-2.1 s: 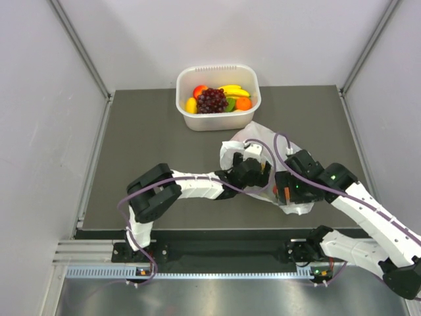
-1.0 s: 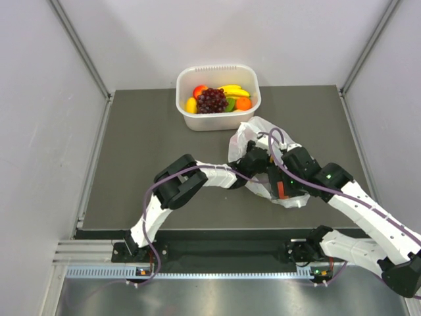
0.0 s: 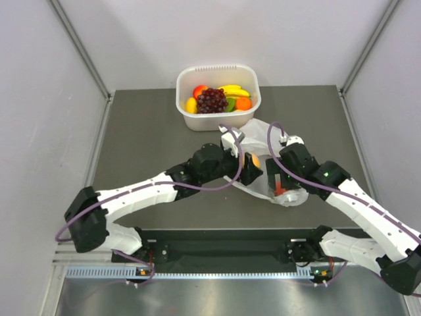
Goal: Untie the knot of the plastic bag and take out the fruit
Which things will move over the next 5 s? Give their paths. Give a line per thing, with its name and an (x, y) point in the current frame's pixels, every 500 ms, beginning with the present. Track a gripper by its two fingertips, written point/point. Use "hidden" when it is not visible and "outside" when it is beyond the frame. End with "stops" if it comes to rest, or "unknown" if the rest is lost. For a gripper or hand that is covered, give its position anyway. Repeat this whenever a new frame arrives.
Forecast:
white translucent plastic bag: (266, 163) (264, 163) (264, 163) (265, 164) (266, 166) (270, 173) (270, 174) (270, 174) (270, 174) (269, 172) (267, 172)
yellow-orange round fruit with leaf: (251, 161) (213, 93) (200, 87) (195, 96) (191, 103) stops
pink-orange peach: (282, 189) (282, 189) (282, 189) (281, 189) (281, 190) (281, 192) (282, 192) (281, 189) (274, 183) (254, 153) (208, 84)
robot's left gripper: (245, 161)/(261, 171) (210, 90)/(229, 90) (192, 94)/(208, 91) (186, 100)/(206, 97) (237, 143)/(252, 151) (267, 181)/(276, 189) (274, 180)/(290, 193) (275, 182)/(289, 196) (271, 185)/(282, 197) (247, 151)/(262, 162) (202, 86)/(218, 87)
robot's right gripper: (270, 183)/(295, 179) (269, 180)/(294, 177) (269, 182)/(294, 178) (270, 183)/(295, 180) (292, 194)/(296, 194) (287, 223)/(287, 223) (283, 227)/(293, 227) (279, 223)/(298, 223) (278, 203)/(294, 203) (269, 188)/(291, 187) (266, 185)/(290, 183)

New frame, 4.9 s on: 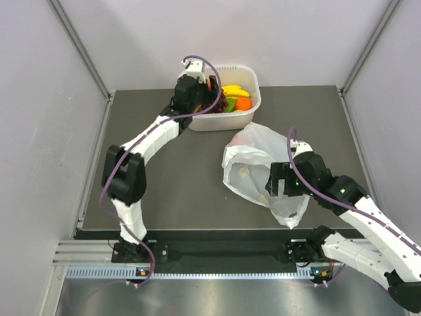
pink-orange peach: (209, 84) (202, 79) (197, 83) (190, 89) stops
red apple: (239, 143) (239, 143) (239, 143) (239, 143) (239, 143) (241, 145) (244, 153) (247, 161) (249, 167) (247, 168) (248, 174)
robot's left gripper: (203, 88)/(220, 89) (191, 82)/(209, 80) (184, 89)/(203, 86) (223, 117)/(242, 125) (231, 143)/(246, 156) (240, 153)/(240, 153) (243, 158)/(243, 158) (242, 164)/(242, 164) (236, 186)/(236, 186) (234, 184)/(234, 184) (226, 180)/(226, 180)
robot's right gripper: (267, 186)/(290, 184) (261, 188)/(284, 185) (257, 185)/(279, 182) (255, 181)/(276, 178) (255, 182)/(276, 177) (252, 182)/(264, 179) (241, 169)/(255, 167) (238, 159)/(260, 161) (234, 157)/(255, 160) (234, 157)/(251, 159) (236, 173)/(253, 170)

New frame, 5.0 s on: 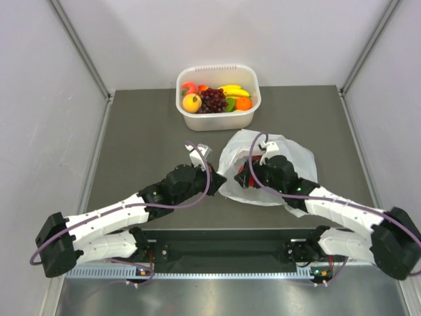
white translucent plastic bag: (268, 171) (267, 171) (266, 171) (266, 171) (266, 171) (267, 170) (270, 169) (277, 171) (288, 171) (278, 174) (277, 173)
red apple: (248, 174) (247, 173) (234, 103) (237, 89) (239, 92) (239, 97) (235, 99) stops
robot's left gripper: (226, 179)/(226, 179) (222, 175)/(222, 175) (218, 179)/(218, 179) (221, 182)/(221, 182) (220, 182)/(220, 182) (226, 178)/(226, 178) (239, 180)/(239, 180) (260, 179)/(260, 179) (267, 186)/(267, 186) (259, 206)/(259, 206) (260, 205)/(260, 205)
robot's right gripper: (237, 176)/(253, 173) (242, 195)/(248, 178) (223, 105)/(240, 99) (224, 91)/(240, 90) (227, 86)/(247, 86) (242, 91)/(264, 89) (278, 140)/(280, 139) (272, 173)/(272, 173) (276, 167)/(298, 172) (284, 161)/(305, 169) (292, 158)/(293, 158)

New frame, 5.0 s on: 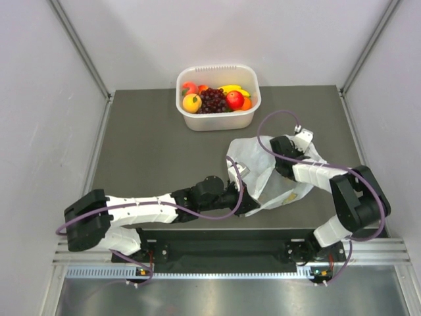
white translucent plastic bag: (277, 173) (277, 172) (272, 164) (273, 170) stops
dark purple grape bunch: hidden (284, 171) (264, 182) (259, 162) (249, 117) (239, 88) (241, 90) (245, 98) stops
robot's left gripper: (260, 205)/(260, 205) (255, 194)/(255, 194) (236, 164)/(236, 164) (231, 176)/(231, 176) (235, 178)/(235, 178) (234, 182)/(234, 182) (231, 181)/(231, 181) (230, 181)/(230, 181) (232, 177)/(232, 177) (238, 172)/(238, 172) (241, 160)/(241, 160)
robot's right gripper: (292, 158)/(293, 158) (280, 162)/(282, 162) (265, 179)/(267, 179) (261, 163)/(262, 162) (253, 109)/(254, 108) (240, 86)/(242, 86) (241, 79)/(249, 81) (242, 83)/(262, 86) (265, 116)/(277, 114) (269, 168)/(269, 168) (270, 167)/(270, 167)

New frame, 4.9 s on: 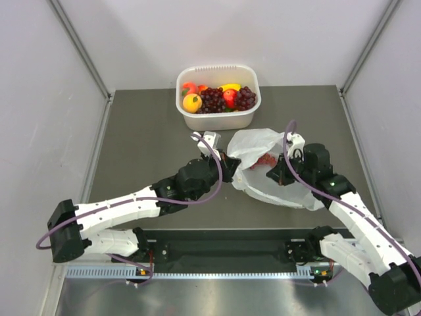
light red grape bunch: (264, 161) (267, 161) (266, 160) (265, 158) (265, 159) (268, 174) (273, 187) (274, 189) (274, 190) (273, 189) (270, 182)
robot's left gripper: (239, 160)/(239, 160) (245, 169)/(245, 169) (245, 175)/(245, 175) (245, 176)/(245, 176) (244, 176)/(244, 176) (240, 171)/(240, 171) (240, 173)/(240, 173) stops
robot's right gripper: (267, 174)/(267, 174) (274, 163)/(274, 164) (265, 148)/(283, 154) (261, 144)/(271, 148) (264, 148)/(264, 148) (266, 167)/(266, 167) (273, 164)/(294, 163) (276, 172)/(297, 170) (268, 186)/(289, 184) (268, 186)/(279, 185) (272, 176)/(273, 176)

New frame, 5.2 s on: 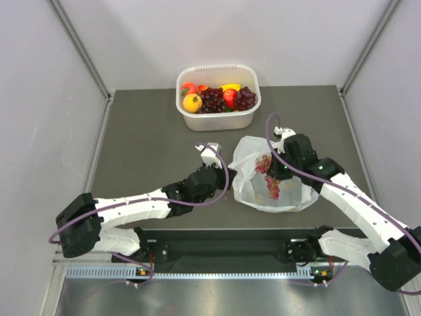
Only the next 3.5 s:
light red grape bunch: (268, 176) (257, 155) (239, 109) (224, 76) (220, 83) stops
robot's left gripper: (235, 171)/(235, 171) (231, 167)/(231, 167) (228, 173)/(228, 173) (224, 177)/(224, 177) (222, 177)/(222, 177) (224, 178)/(224, 178) (234, 171)/(235, 171) (229, 163)/(249, 169)
robot's right gripper: (269, 172)/(270, 172) (259, 161)/(260, 160) (237, 99)/(238, 99) (224, 70)/(226, 70) (216, 62)/(236, 65) (242, 53)/(267, 50) (260, 129)/(281, 124) (278, 146)/(301, 138)

